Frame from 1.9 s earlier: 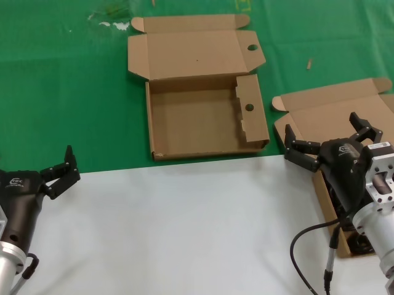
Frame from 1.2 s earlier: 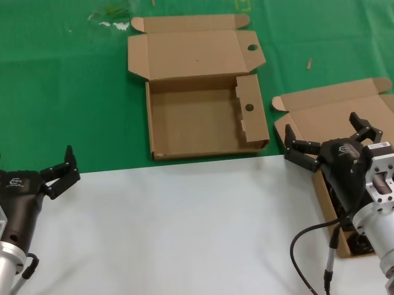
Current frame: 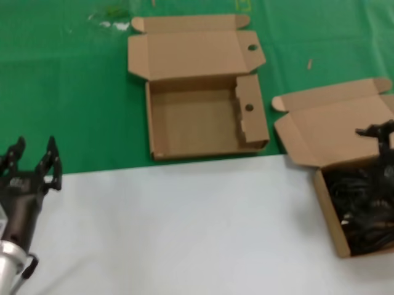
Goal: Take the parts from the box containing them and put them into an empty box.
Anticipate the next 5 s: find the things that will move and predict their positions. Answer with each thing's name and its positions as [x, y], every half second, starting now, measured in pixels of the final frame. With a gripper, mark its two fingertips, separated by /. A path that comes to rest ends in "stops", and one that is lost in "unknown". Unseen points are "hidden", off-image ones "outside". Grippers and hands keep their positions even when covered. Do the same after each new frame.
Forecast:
bundled black power cable: [368, 187] [368, 187] [368, 187] [368, 187] [366, 185] [326, 138] [225, 76] [203, 99] [197, 112] stops
robot's left gripper: [16, 140]/[52, 139] [29, 137]/[41, 137] stops
robot's right gripper: [333, 200]/[356, 137] [393, 237]/[379, 173] [386, 228]/[368, 175] [380, 216]/[367, 178] [372, 200]/[367, 186] [352, 149]/[350, 142] [238, 78]/[236, 70] [202, 102]/[200, 95] [200, 104]/[199, 94] [215, 94]/[219, 63] [204, 106]/[217, 53]

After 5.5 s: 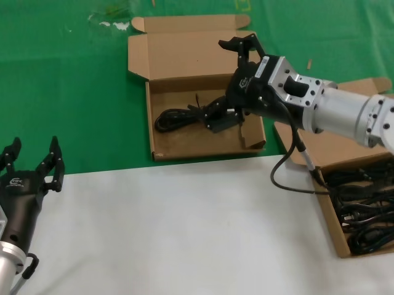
robot's left gripper: [23, 138]/[46, 138] [9, 142]/[58, 141] outside/[65, 145] stops
robot's right gripper: [190, 108]/[219, 48] [197, 103]/[242, 52] [227, 103]/[282, 68] [272, 118]/[334, 100] [290, 126]/[352, 114] stops

